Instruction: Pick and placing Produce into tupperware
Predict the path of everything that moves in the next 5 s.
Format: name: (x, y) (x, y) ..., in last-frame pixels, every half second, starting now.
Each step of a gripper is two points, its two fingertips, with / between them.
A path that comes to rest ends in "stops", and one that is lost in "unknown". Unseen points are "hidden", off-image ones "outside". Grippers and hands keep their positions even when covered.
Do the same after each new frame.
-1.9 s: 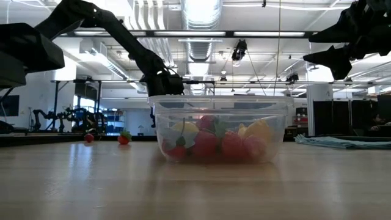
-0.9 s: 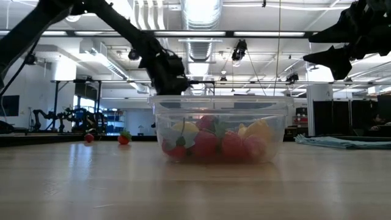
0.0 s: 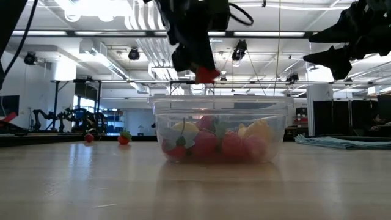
robot's left gripper: (208, 76)/(210, 66) (156, 88)/(164, 85) (123, 109)/(138, 111) (118, 130)/(133, 131) (115, 135)/(129, 137) (121, 136)/(132, 137) (117, 136)/(128, 137) (111, 141)/(121, 143) (121, 139)/(132, 140) (124, 140)/(134, 140) (128, 139)/(138, 139)

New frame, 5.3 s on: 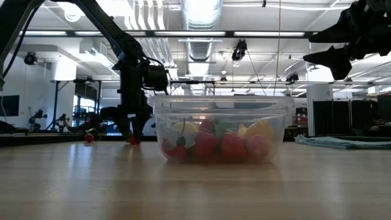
red strawberry with green leaves: (132, 139) (149, 127) (204, 50) (222, 85) (240, 119) (243, 126) stops
robot's left gripper: (129, 139)/(137, 140) (145, 131)/(151, 130) (203, 58)/(206, 49) (206, 91)/(222, 73) (132, 91)/(146, 90) (98, 108)/(112, 108) (87, 124)/(100, 125) (87, 124)/(100, 126) (86, 128)/(100, 130) (85, 131)/(101, 132) (84, 131)/(100, 132)

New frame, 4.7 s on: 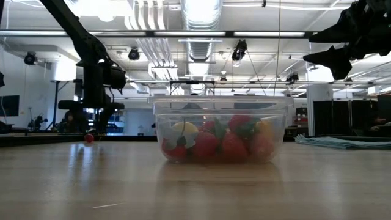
small red cherry: (89, 138) (89, 138) (89, 138) (89, 138) (89, 138) (89, 138) (89, 138) (89, 138) (91, 138) (93, 138) (100, 136)
robot's left gripper: (84, 131)/(101, 132) (85, 131)/(98, 132) (84, 132)/(95, 132) (83, 132)/(94, 132) (86, 132)/(94, 132) (95, 119)/(101, 120) (80, 130)/(85, 132) (86, 128)/(94, 132) (85, 135)/(93, 138) (91, 135)/(99, 138) (92, 135)/(97, 137)

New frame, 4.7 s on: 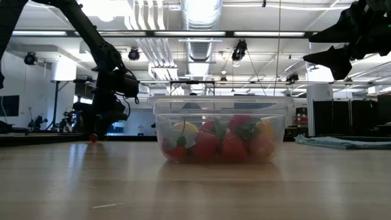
small red cherry: (93, 138) (104, 135) (114, 132) (155, 128) (204, 124) (224, 123) stops
robot's left gripper: (91, 134)/(99, 138) (91, 135)/(96, 137) (104, 135)/(108, 136) (182, 83)/(184, 79) (197, 78)/(202, 68) (209, 58)/(221, 30) outside outside outside (87, 2)/outside (90, 64)/(75, 42)

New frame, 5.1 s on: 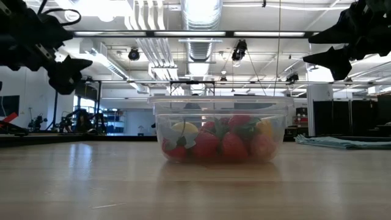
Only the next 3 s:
robot's left gripper: (91, 68)/(76, 46) (91, 81)/(77, 61) (91, 88)/(77, 69) stops

